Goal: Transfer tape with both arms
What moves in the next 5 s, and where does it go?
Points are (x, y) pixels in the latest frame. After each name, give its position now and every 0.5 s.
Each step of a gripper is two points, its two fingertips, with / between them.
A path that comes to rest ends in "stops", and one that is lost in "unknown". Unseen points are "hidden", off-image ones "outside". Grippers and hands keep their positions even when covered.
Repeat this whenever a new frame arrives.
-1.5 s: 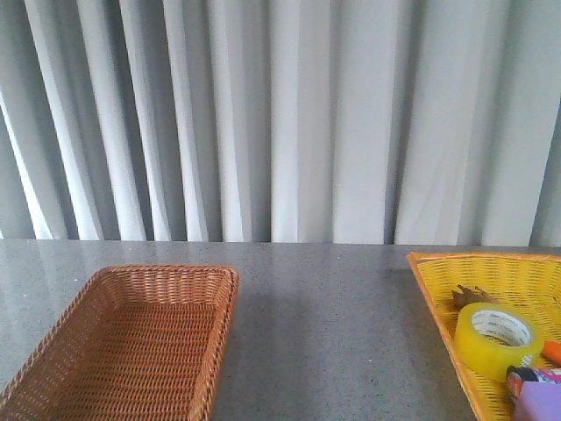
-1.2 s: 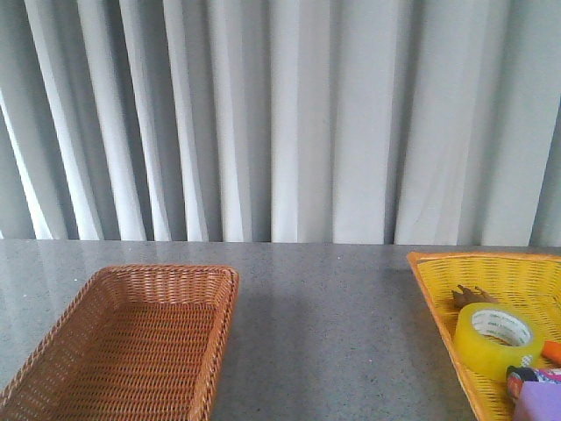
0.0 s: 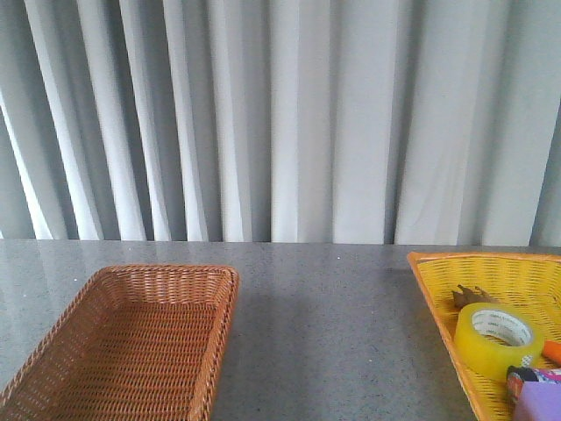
yellow tape roll: (499, 341) (499, 341) (499, 341) (499, 341) (499, 341) (499, 341) (499, 341) (499, 341) (497, 331) (492, 309) (367, 272)
robot's left gripper: outside outside outside outside outside outside outside outside/(9, 268) stops
robot's right gripper: outside outside outside outside (559, 280)/outside (531, 257)/outside (524, 288)/outside (518, 333)/outside (521, 339)/(547, 340) (523, 303)/(537, 303) (378, 259)/(389, 256)

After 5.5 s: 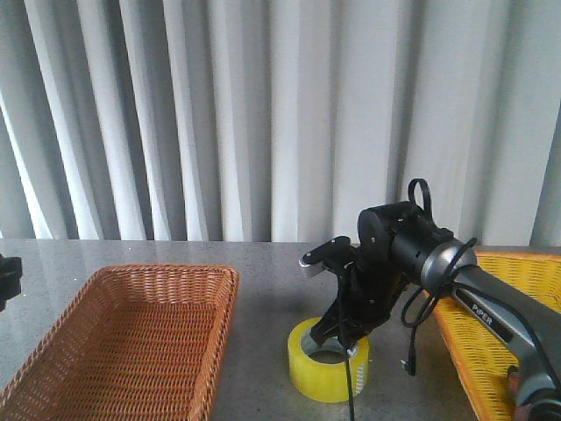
yellow tape roll: (329, 360) (329, 357) (329, 356) (329, 356) (329, 356) (329, 356) (329, 356) (329, 362) (269, 291) (149, 278) (145, 336)
robot's left gripper: outside/(8, 273) outside/(14, 279) (31, 197)/(86, 199) (201, 177)/(246, 181) (277, 280)/(315, 290) (299, 325)/(337, 335) (296, 338)/(331, 347) (305, 338)/(317, 341) (244, 216)/(258, 218) (120, 261)/(134, 262) (116, 322)/(130, 322)
robot's right gripper: (346, 341)/(355, 335) (339, 315)/(363, 304) (475, 166)/(480, 165) (510, 164)/(510, 164) stops

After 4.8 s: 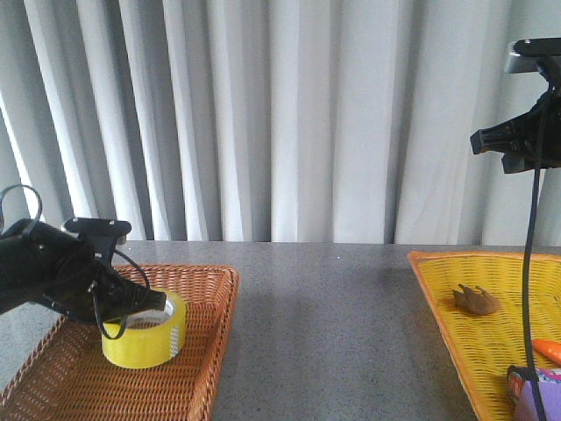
yellow tape roll: (144, 329) (146, 346) stops
robot's left gripper: (114, 311)/(128, 311) (117, 334)/(131, 334) (115, 333)/(134, 334) (110, 284)/(140, 283) (63, 117)/(64, 117) (51, 125)/(51, 125) (54, 144)/(54, 144) outside outside outside outside

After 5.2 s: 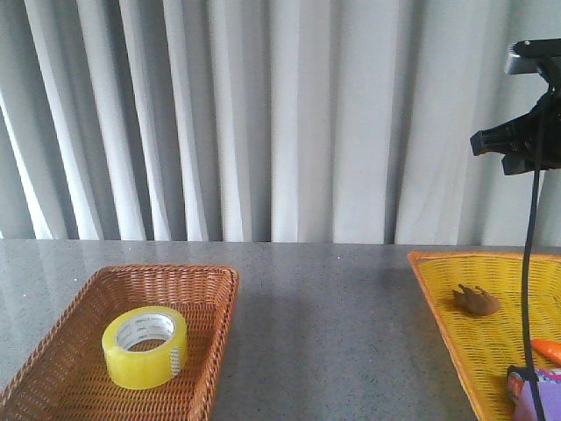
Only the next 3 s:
robot's right gripper: (511, 166)/(511, 166) (510, 164)/(510, 164) (559, 153)/(559, 153) outside outside outside outside

